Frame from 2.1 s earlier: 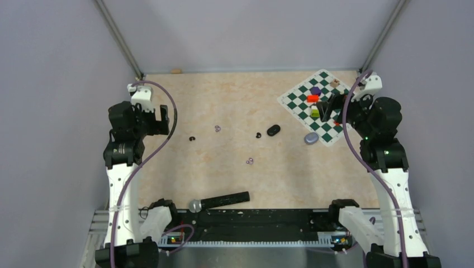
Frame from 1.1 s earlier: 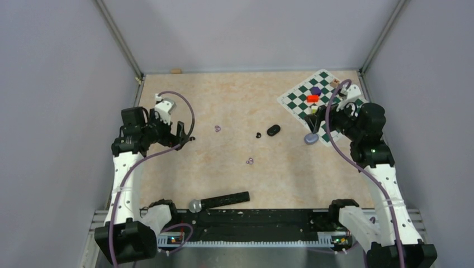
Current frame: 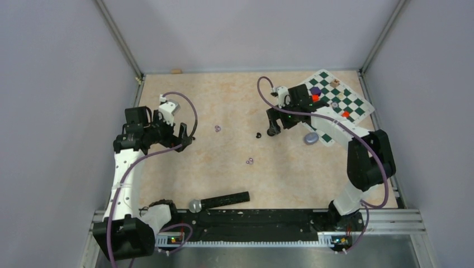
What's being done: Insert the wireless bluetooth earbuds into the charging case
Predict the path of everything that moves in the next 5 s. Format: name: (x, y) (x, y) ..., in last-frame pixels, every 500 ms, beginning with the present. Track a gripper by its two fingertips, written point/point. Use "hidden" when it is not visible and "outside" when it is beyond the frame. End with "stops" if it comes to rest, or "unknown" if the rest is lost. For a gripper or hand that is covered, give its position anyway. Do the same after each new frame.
black charging case: (273, 130) (273, 130) (273, 130) (273, 130) (274, 131) (277, 135) (280, 140) (280, 143) (279, 144) stops
robot's right gripper: (270, 131)/(285, 122) (268, 131)/(282, 123) (267, 133)/(280, 126) (268, 134)/(278, 127) (270, 134)/(280, 126) (278, 134)/(290, 129) (278, 142)/(293, 136) (275, 147)/(288, 141) (272, 152)/(282, 145) (270, 137)/(281, 126) (267, 145)/(279, 136)

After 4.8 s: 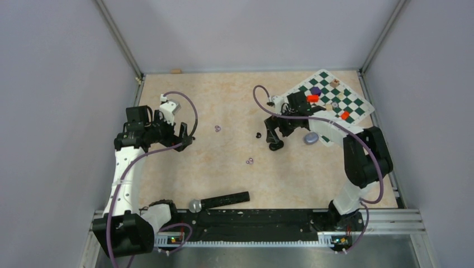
black charging case: (276, 146) (276, 148) (274, 152) (271, 152) (272, 153) (272, 153) (270, 138) (268, 124) stops
robot's left gripper: (175, 132)/(191, 141) (175, 133)/(191, 141) (175, 132)/(191, 141) (175, 132)/(191, 141) (175, 132)/(192, 141) (175, 132)/(192, 141) (176, 125)/(193, 133) (227, 91)/(236, 102) (259, 114)/(264, 122) (264, 119)/(269, 127) (268, 123)/(269, 126)
robot's right gripper: (267, 141)/(279, 131) (268, 150)/(279, 141) (271, 159)/(279, 149) (269, 154)/(277, 145) (269, 158)/(276, 148) (272, 159)/(277, 150) (273, 153)/(276, 147) (269, 129)/(272, 120) stops

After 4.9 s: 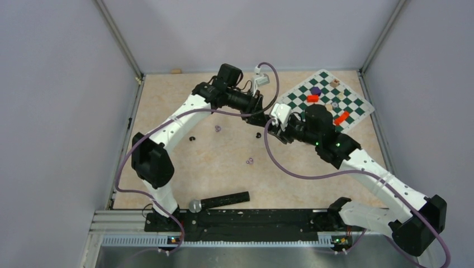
black charging case: (268, 123) (267, 124) (260, 139) (263, 143) (264, 144) (265, 144) (266, 142) (267, 140) (267, 136) (267, 133) (267, 130)
robot's left gripper: (267, 123)/(269, 126) (266, 123)/(267, 126) (258, 136)/(258, 141) (262, 142)/(261, 146) (264, 141)/(263, 146) (264, 140)/(264, 145) (264, 141)/(264, 146) (265, 136)/(265, 147) (265, 137)/(265, 145) (266, 135)/(266, 141) (266, 133)/(266, 139)
robot's right gripper: (269, 130)/(273, 122) (269, 137)/(277, 117) (273, 143)/(276, 124) (270, 149)/(270, 135) (267, 149)/(267, 138) (266, 150)/(265, 142) (266, 148)/(266, 144) (269, 144)/(270, 139) (268, 138)/(269, 134) stops

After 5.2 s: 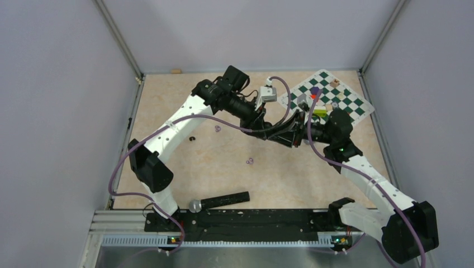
black charging case: (267, 129) (267, 130) (270, 138) (273, 146) (273, 146) (273, 145) (273, 141) stops
robot's left gripper: (266, 134)/(267, 138) (266, 135)/(267, 139) (269, 141)/(269, 146) (269, 146)/(269, 151) (269, 146)/(269, 151) (269, 146)/(269, 151) (269, 144)/(269, 151) (267, 139)/(268, 145) stops

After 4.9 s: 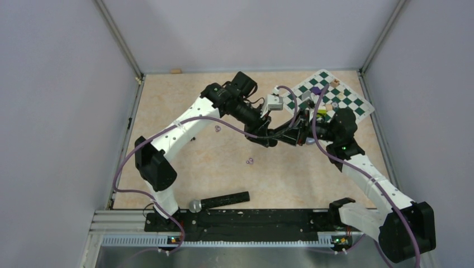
black charging case: (271, 139) (271, 139) (272, 139) (271, 138) (271, 135) (264, 129) (239, 113) (225, 117) (226, 128) stops
robot's left gripper: (269, 140)/(269, 146) (269, 141)/(269, 145) (270, 141)/(270, 145) (270, 141)/(270, 145) (268, 139)/(268, 143) (266, 136)/(266, 141) (239, 108)/(240, 112) (226, 124)/(227, 127) (226, 133)/(227, 137) stops
robot's right gripper: (272, 134)/(273, 131) (272, 134)/(273, 131) (272, 136)/(273, 129) (272, 140)/(275, 131) (274, 138)/(277, 128) (276, 135)/(282, 123) (276, 117)/(284, 101) (261, 116)/(271, 107) (258, 126)/(264, 123) (261, 133)/(263, 132) (261, 134)/(263, 134)

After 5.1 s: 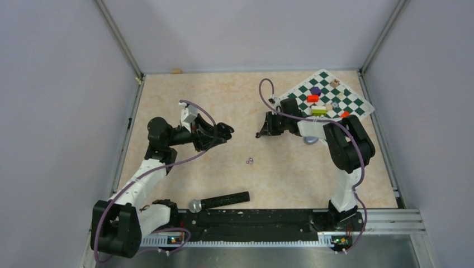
black charging case: (225, 131) (225, 132) (227, 133) (230, 135) (232, 137) stops
black earbud: (258, 135) (257, 135) (258, 126) (254, 115) (243, 133) (239, 139) stops
robot's left gripper: (226, 134)/(227, 139) (226, 135)/(227, 140) (227, 136)/(228, 141) (230, 138)/(230, 142) (232, 142)/(233, 146) stops
robot's right gripper: (260, 134)/(262, 134) (258, 134)/(259, 134) (259, 125)/(259, 125) (260, 102)/(260, 102) (247, 132)/(247, 132) (239, 139)/(239, 139) (237, 141)/(237, 141) (235, 144)/(235, 143) (239, 143)/(240, 139) (237, 141)/(237, 141) (236, 143)/(236, 142)

